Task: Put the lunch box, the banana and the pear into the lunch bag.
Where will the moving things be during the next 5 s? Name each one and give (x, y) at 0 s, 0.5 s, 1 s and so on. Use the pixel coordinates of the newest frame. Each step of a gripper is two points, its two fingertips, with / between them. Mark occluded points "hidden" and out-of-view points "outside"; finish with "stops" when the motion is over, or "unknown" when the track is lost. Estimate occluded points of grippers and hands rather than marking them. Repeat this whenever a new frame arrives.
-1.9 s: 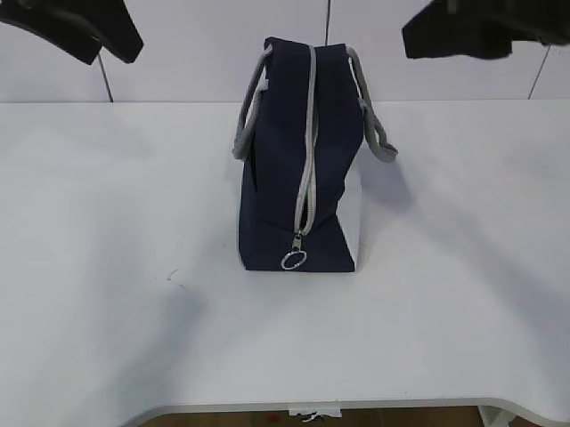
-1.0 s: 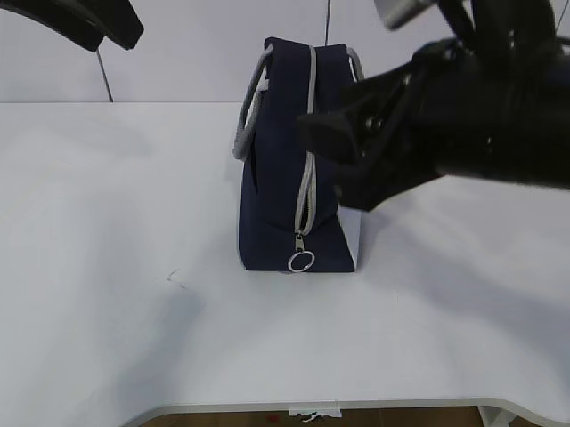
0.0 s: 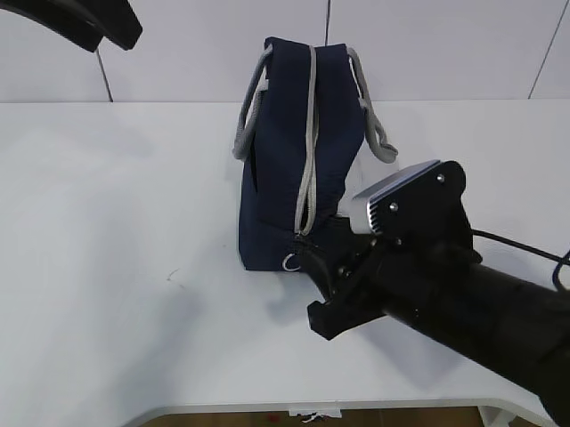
robot's right gripper: (295, 251)/(327, 231) (301, 282)/(332, 264) (288, 293)/(317, 274) (278, 281)/(308, 265) (275, 280)/(304, 263) (266, 275)/(295, 257) (273, 276)/(302, 259) (281, 273)/(298, 264) (292, 272)/(303, 267) (298, 270)/(305, 267) (299, 268)/(300, 268)

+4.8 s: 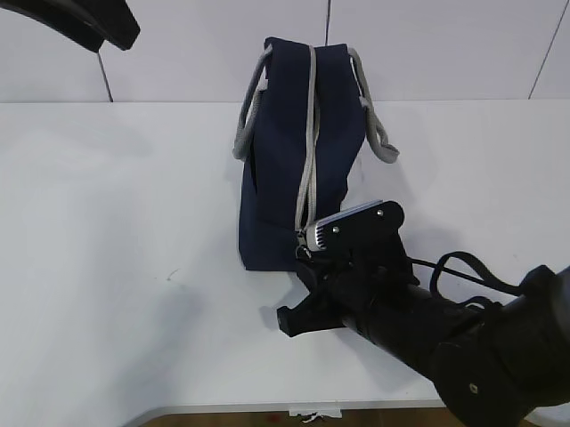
navy and white lunch bag: (301, 158) (302, 157) (299, 149) (294, 146) (290, 144) (288, 141) (286, 138) (284, 140) (282, 145) stops
robot's left gripper: (105, 43)/(133, 41) (105, 43)/(132, 41) (128, 46)/(155, 44) (126, 46)/(154, 44) (130, 52)/(157, 51) (156, 97)/(180, 99) (171, 116)/(192, 119) (179, 123)/(196, 125) (185, 175)/(201, 179) (223, 217)/(240, 227) (221, 183)/(241, 189)
robot's right gripper: (301, 268)/(302, 268) (300, 251)/(300, 251) (306, 208)/(306, 208) (282, 166)/(283, 166) (272, 119)/(272, 119) (268, 87)/(268, 87) (275, 74)/(275, 74) (275, 88)/(275, 88) (274, 95)/(274, 95) (272, 103)/(272, 103) (272, 103)/(272, 103)

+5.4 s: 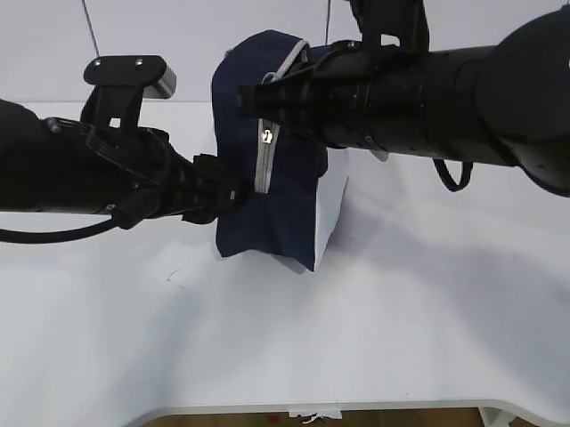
navy and white lunch bag: (280, 149) (280, 150) (280, 154) (280, 158) (279, 161) (266, 171) (255, 189) (260, 211) (257, 217) stops
robot's left gripper: (217, 187)/(256, 194) (248, 176)/(261, 179) (255, 183)/(257, 184) (255, 188)/(257, 190) (253, 185)/(255, 187) (229, 205)/(231, 207) (209, 230)/(210, 232) (214, 235)/(237, 257) (180, 180)/(210, 178) (154, 133)/(188, 119) (211, 118)/(243, 105)
robot's right gripper: (273, 103)/(273, 103) (267, 86)/(267, 86) (276, 73)/(276, 73) (275, 47)/(275, 47) (315, 33)/(316, 33) (305, 25)/(305, 25) (309, 49)/(310, 49) (297, 67)/(297, 67) (291, 76)/(291, 76) (290, 78)/(290, 78) (288, 79)/(288, 79)

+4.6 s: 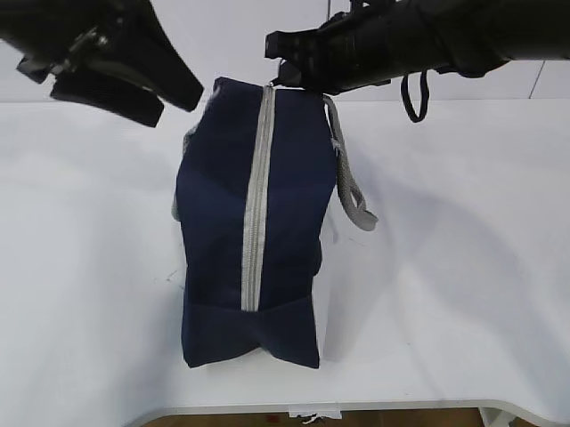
navy and white lunch bag: (256, 220) (255, 222) (248, 223) (245, 228) (222, 214) (182, 192) (182, 191) (212, 194) (237, 190) (218, 180) (210, 189)
robot's left gripper: (170, 116)/(204, 101) (216, 126)/(245, 114) (230, 125)/(230, 125) (232, 135)/(232, 135) (211, 100)/(211, 100) (180, 76)/(180, 76) (179, 77)/(179, 77) (215, 87)/(215, 87) (238, 76)/(238, 76) (216, 51)/(216, 51) (215, 71)/(215, 71)
robot's right gripper: (289, 79)/(289, 79) (288, 79)/(288, 79) (290, 79)/(290, 79) (289, 82)/(289, 82) (294, 86)/(294, 86) (289, 86)/(289, 86) (286, 42)/(286, 42) (293, 40)/(293, 40) (320, 55)/(320, 55) (317, 84)/(318, 84) (318, 103)/(318, 103)

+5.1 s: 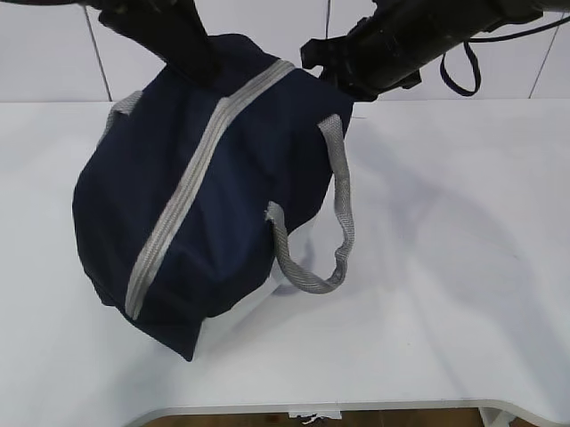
navy and white lunch bag: (208, 191) (217, 215) (206, 221) (194, 222) stops
robot's left gripper: (213, 73)/(213, 73) (232, 117)/(232, 117) (226, 131)/(226, 131) (175, 113)/(190, 118) (154, 61)/(189, 67) outside/(31, 15) outside stops
robot's right gripper: (319, 103)/(319, 103) (320, 100)/(320, 100) (310, 92)/(337, 95) (346, 110)/(376, 106) (411, 99)/(446, 89) (460, 79)/(500, 68) outside outside stops

